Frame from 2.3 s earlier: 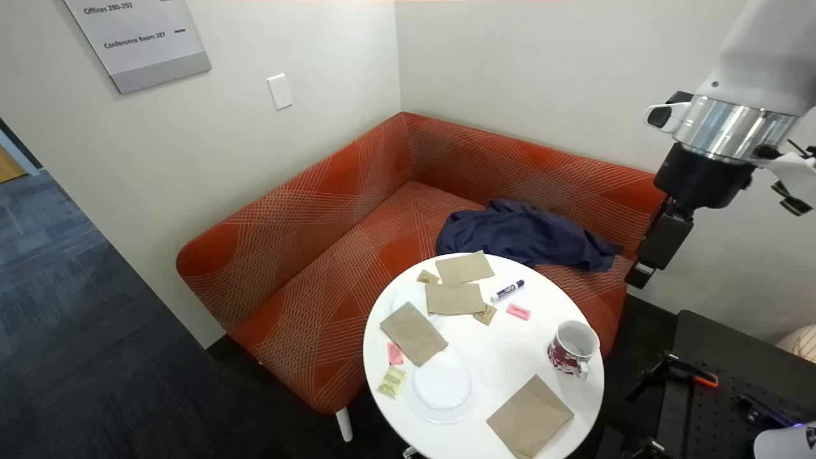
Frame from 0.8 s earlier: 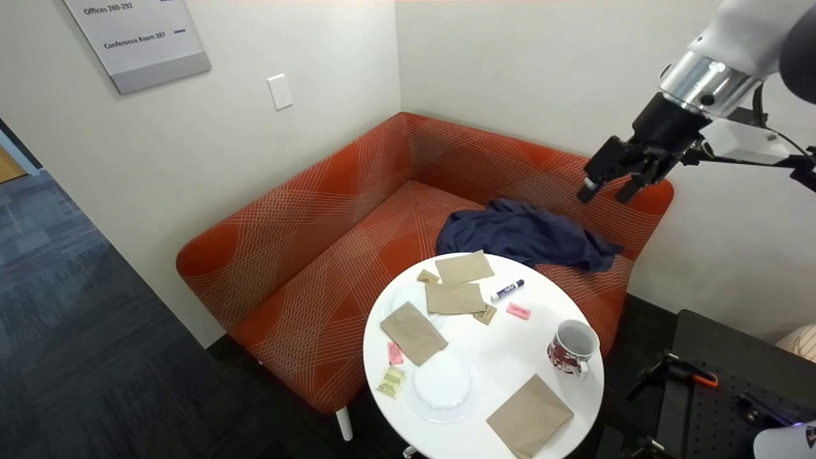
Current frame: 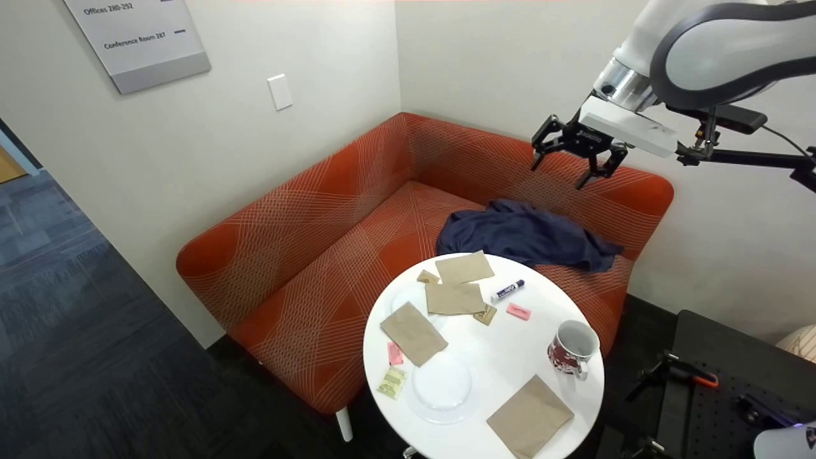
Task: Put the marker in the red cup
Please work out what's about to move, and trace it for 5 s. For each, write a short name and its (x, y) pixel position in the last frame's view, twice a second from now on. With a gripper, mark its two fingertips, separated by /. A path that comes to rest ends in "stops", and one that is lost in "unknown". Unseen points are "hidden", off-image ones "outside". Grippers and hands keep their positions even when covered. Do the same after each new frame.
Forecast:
gripper: (574, 185)/(533, 168) (548, 202)/(512, 182) (535, 224)/(505, 205) (535, 242)/(507, 223) (541, 253)/(514, 236) (540, 254)/(513, 237) (536, 261)/(509, 244) (525, 269)/(499, 253) (517, 278)/(492, 261) (513, 286)/(489, 269) (514, 291)/(491, 275)

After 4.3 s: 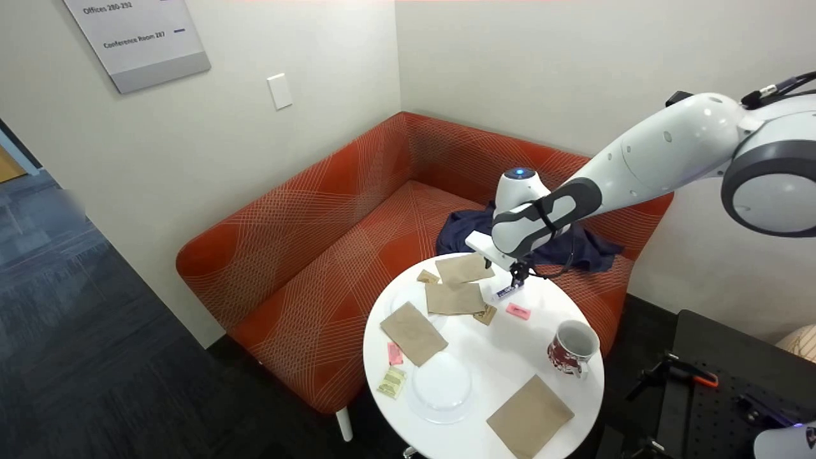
purple marker: (507, 291) (507, 291) (507, 291) (506, 290) (504, 286) (504, 278) (508, 274) (514, 272) (517, 274) (531, 280) (564, 284)
gripper: (513, 284)/(489, 267) (513, 289)/(490, 274) (512, 291)/(493, 279) (502, 285)/(497, 281) (503, 286)/(498, 282) (503, 279)/(498, 276) (510, 274)/(504, 272) (520, 272)/(514, 270) (519, 275)/(512, 272) (532, 287)/(526, 284) (568, 291)/(561, 287)

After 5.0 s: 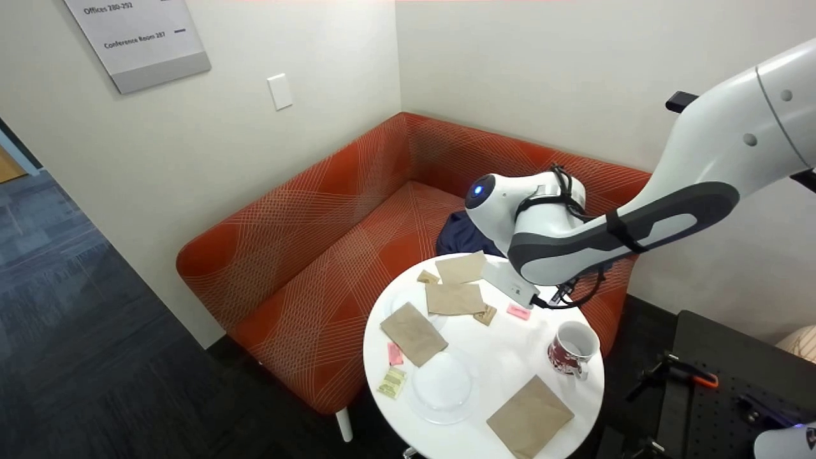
purple marker: (564, 284) hidden hidden hidden hidden hidden hidden hidden (560, 301) (572, 306) (581, 309)
gripper: (568, 291)/(561, 287) (609, 291)/(601, 287) (631, 300)/(624, 295) (631, 299)/(624, 294) (616, 300)/(610, 295) (594, 305)/(588, 300) (568, 304)/(562, 299) (556, 299)/(551, 294) (566, 303)/(562, 298) (574, 312)/(569, 307) (588, 320)/(583, 314)

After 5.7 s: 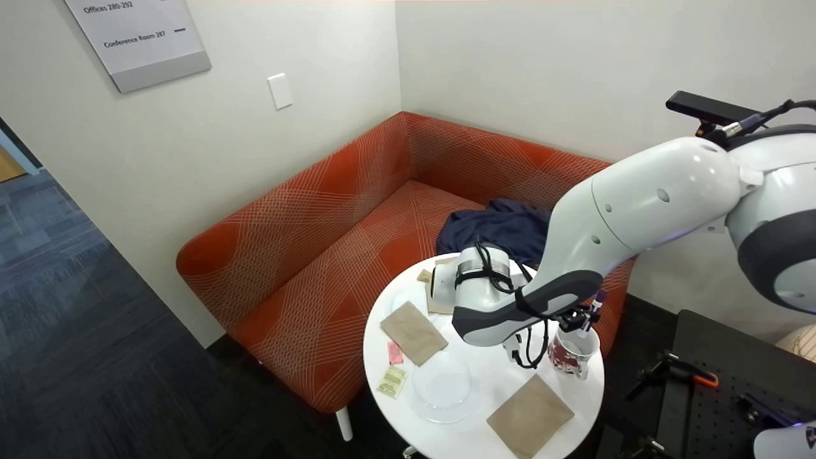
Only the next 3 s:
purple marker: (592, 312) (591, 318) (582, 340) stops
gripper: (596, 319)/(592, 313) (597, 320)/(592, 315) (601, 329)/(588, 312) (598, 330)/(579, 306) (595, 318)/(575, 291) (600, 287)/(580, 256) (589, 262)/(570, 228)

